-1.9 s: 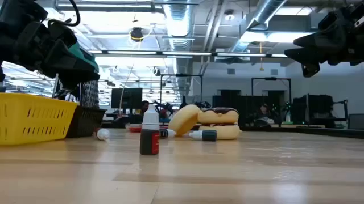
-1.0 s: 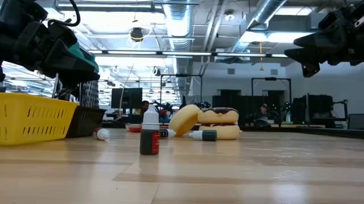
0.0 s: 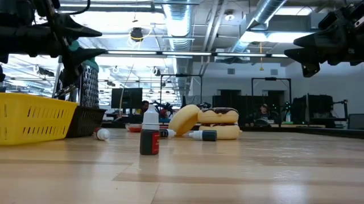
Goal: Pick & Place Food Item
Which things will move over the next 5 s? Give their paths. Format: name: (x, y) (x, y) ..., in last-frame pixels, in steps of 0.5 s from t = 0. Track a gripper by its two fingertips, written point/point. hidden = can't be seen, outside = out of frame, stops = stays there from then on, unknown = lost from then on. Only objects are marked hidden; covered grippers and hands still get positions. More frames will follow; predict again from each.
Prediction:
pink frosted donut: (185, 120) (185, 120) (185, 120) (185, 120) (185, 120) (185, 120) (185, 120) (175, 118) stops
robot's left gripper: (105, 51)/(102, 36) (107, 50)/(105, 35) (112, 45)/(111, 31) (134, 27)/(133, 11) (171, 11)/outside (177, 50)/(184, 49) (160, 95)/(160, 101) (139, 117)/(137, 125) (136, 121)/(135, 128) (136, 125)/(136, 132) (136, 128)/(137, 132)
robot's right gripper: (290, 45)/(283, 54) (290, 45)/(283, 54) (288, 22)/(282, 35) (293, 6)/(286, 22) outside/(292, 13) outside outside outside outside stops

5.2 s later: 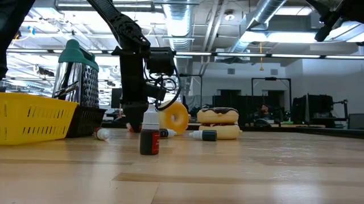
red snack packet: (150, 127) (161, 109) (173, 91) (204, 19) (213, 1) (225, 1) hidden hidden hidden hidden hidden
pink frosted donut: (173, 118) (166, 123) (164, 128) stops
robot's left gripper: (137, 130)/(137, 130) (143, 99)/(143, 99) (153, 75)/(153, 75) outside outside outside outside outside outside outside outside

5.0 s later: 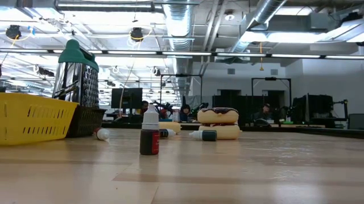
robot's left gripper: outside outside outside (169, 4)/outside (170, 81)/(168, 81) (175, 93)/(171, 93) (163, 114)/(161, 116) (165, 125)/(163, 127) (168, 115)/(167, 118) (169, 118)/(168, 119) (164, 125)/(163, 128)

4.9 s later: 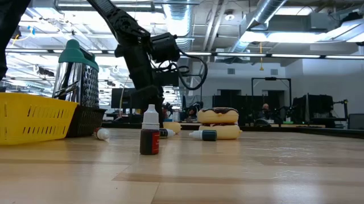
pink frosted donut: (164, 128) (165, 128) (173, 103) (145, 62) (120, 56) (98, 58) (76, 61) hidden hidden hidden hidden
robot's left gripper: (163, 126)/(162, 128) (167, 128)/(167, 129) (177, 105)/(178, 102) (151, 54)/(152, 47) (108, 33)/(110, 26) (77, 57)/(82, 51) (79, 60)/(83, 53) outside outside outside outside

